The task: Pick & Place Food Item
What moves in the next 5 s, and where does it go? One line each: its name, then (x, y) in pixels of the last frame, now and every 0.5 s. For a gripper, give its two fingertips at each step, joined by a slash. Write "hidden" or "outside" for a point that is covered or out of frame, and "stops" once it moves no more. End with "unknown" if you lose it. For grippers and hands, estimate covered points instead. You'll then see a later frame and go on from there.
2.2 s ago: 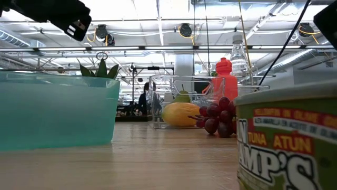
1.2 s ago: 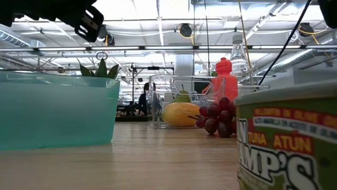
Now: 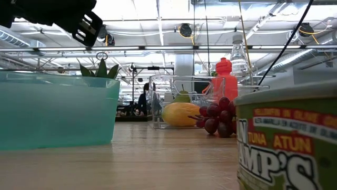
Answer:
bunch of red grapes: (225, 118) (225, 118) (225, 118) (225, 118) (226, 117) (225, 117) (225, 118) (225, 118) (226, 118) (218, 101) (201, 75)
right gripper: outside outside (284, 25)/(335, 24) (249, 69)/(294, 77) (253, 100)/(298, 107) (242, 98)/(274, 106) (221, 75)/(234, 83) (219, 93)/(233, 103) (222, 113)/(236, 122) (217, 103)/(224, 110) (198, 74)/(199, 80)

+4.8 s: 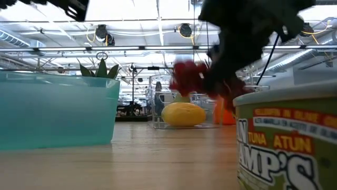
bunch of red grapes: (210, 84) (188, 62) (168, 43) (163, 71) (162, 82) (156, 90) (153, 95) (153, 95) (153, 96) (154, 99) (155, 98)
right gripper: (207, 84)/(208, 91) (183, 59)/(184, 64) (160, 37)/(162, 41) (155, 66)/(158, 69) (152, 77)/(160, 81) (156, 43)/(163, 54) (173, 18)/(177, 26) (162, 43)/(170, 48) (144, 77)/(155, 82) (147, 93)/(155, 96) (149, 91)/(155, 94)

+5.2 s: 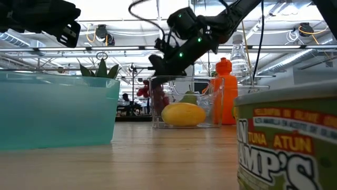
bunch of red grapes: (155, 97) (163, 89) (168, 105) (167, 108) stops
green tuna can: (300, 145) (300, 145) (300, 145) (300, 145) (300, 145) (300, 145) (300, 145) (300, 145) (300, 145) (300, 145) (291, 146)
right gripper: (149, 86)/(154, 89) (160, 68)/(163, 70) (167, 93)/(171, 96) (164, 92)/(174, 95) (161, 76)/(174, 80) outside outside outside outside outside outside

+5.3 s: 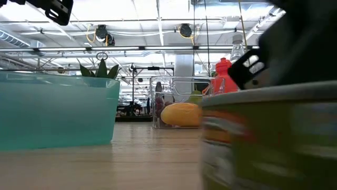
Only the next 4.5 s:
green tuna can: (282, 147) (206, 137) (217, 131) (216, 130) (211, 129) (209, 129) (217, 111) (223, 107) (225, 108) (218, 109)
left gripper: outside outside outside outside outside outside outside (125, 22)/(128, 17) (158, 71)/(163, 47) (192, 127)/(193, 80)
right gripper: (274, 132)/(316, 145) (180, 104)/(196, 112) (207, 85)/(222, 90) (221, 75)/(247, 86) (216, 101)/(228, 119) (211, 105)/(216, 117) (218, 73)/(222, 82) (223, 69)/(228, 77) (225, 71)/(230, 79) (211, 74)/(215, 80)

